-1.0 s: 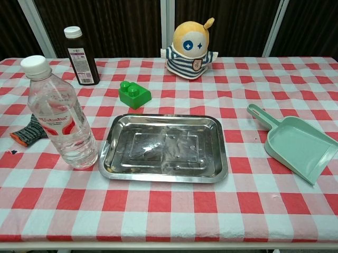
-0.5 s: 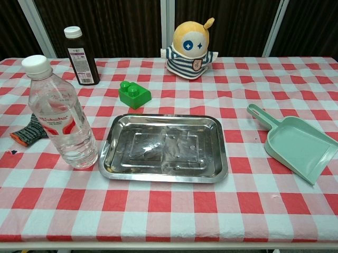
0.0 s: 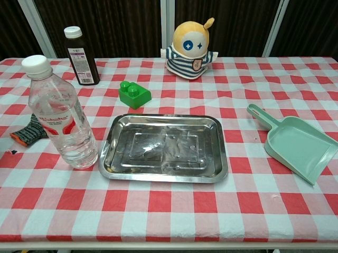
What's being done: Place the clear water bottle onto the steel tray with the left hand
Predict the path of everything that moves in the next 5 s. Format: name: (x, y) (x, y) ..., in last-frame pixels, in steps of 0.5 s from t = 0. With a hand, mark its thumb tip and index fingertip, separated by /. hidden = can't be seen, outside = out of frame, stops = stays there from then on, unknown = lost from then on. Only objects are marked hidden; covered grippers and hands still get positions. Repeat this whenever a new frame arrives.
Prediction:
clear water bottle: (61, 116) (61, 116) (61, 116) (61, 116) (60, 102) (64, 69) (79, 20) (76, 14) (79, 22) (52, 18) (39, 27)
left robot hand: outside (18, 119)/(31, 65) (49, 124)/(58, 69) (61, 125)/(68, 82) (67, 105)/(67, 69) (67, 89)/(63, 53) outside (77, 7)/(71, 0) (86, 6)/(81, 0) (57, 3)/(54, 0) (44, 13)/(41, 0)

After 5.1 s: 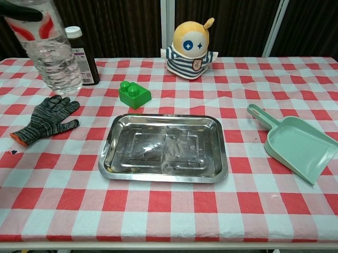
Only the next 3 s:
clear water bottle: (37, 30) (81, 45) (128, 80) (147, 100) (149, 109) (148, 112) (147, 112)
left robot hand: (42, 16)/(40, 0) (87, 32)/(82, 8) (138, 79)/(130, 42) (155, 102)/(152, 57) (154, 106)/(159, 52) (145, 45)/(140, 22) outside

